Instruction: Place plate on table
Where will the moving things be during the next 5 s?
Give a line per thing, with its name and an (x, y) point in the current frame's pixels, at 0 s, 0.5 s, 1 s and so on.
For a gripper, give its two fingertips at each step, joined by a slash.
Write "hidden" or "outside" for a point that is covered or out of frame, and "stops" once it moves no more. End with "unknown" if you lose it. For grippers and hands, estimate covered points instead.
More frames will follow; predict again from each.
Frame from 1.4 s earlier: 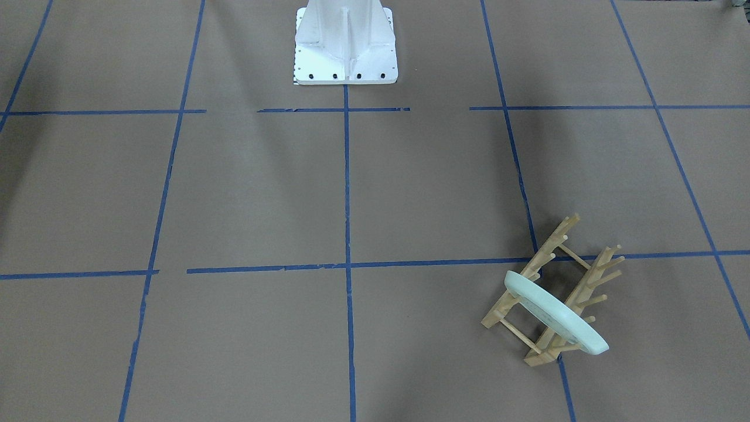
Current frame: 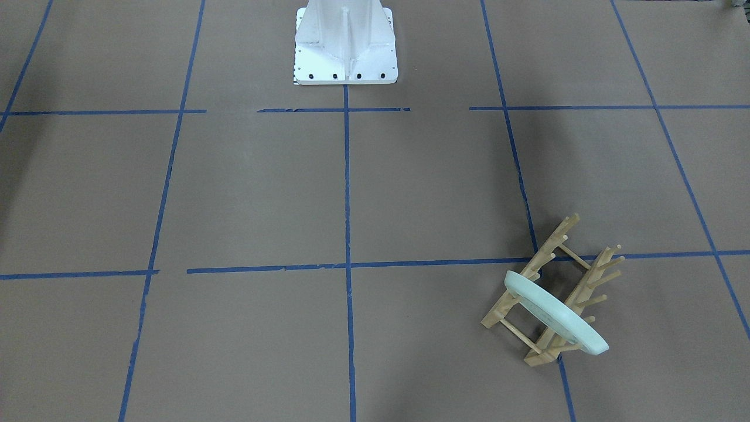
pale green plate: (555, 313) (555, 313) (555, 313) (555, 313) (555, 313) (553, 313) (543, 312) (534, 311) (513, 284) (482, 229) (451, 174)
wooden dish rack: (554, 292) (554, 292) (554, 292) (554, 292) (554, 292) (553, 294) (549, 300) (545, 306) stops
robot's left gripper: outside outside/(728, 209) (657, 257)/(642, 270) (609, 294)/(598, 313) (581, 304)/(566, 321) (564, 322)/(555, 332) (549, 330)/(548, 331) (536, 330)/(535, 331) (512, 276)/(511, 277) (453, 206)/(452, 207) (422, 181)/(420, 182)

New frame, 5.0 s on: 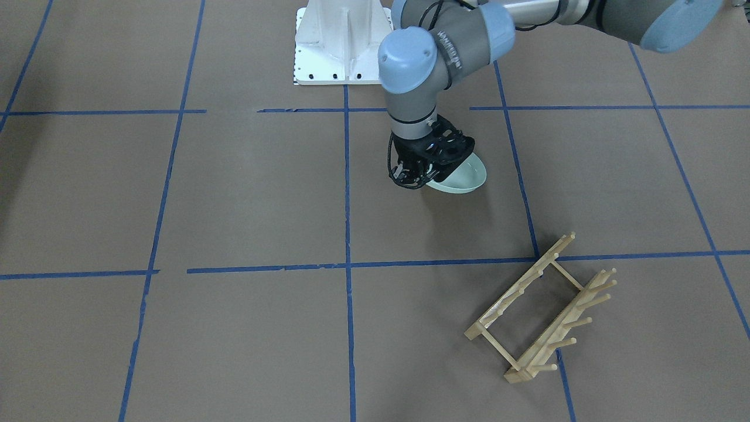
robot's left gripper: (421, 182)/(420, 183) (408, 189)/(406, 191) (417, 187)/(389, 205) (516, 224)/(469, 237) (731, 221)/(675, 222) outside outside outside outside outside outside

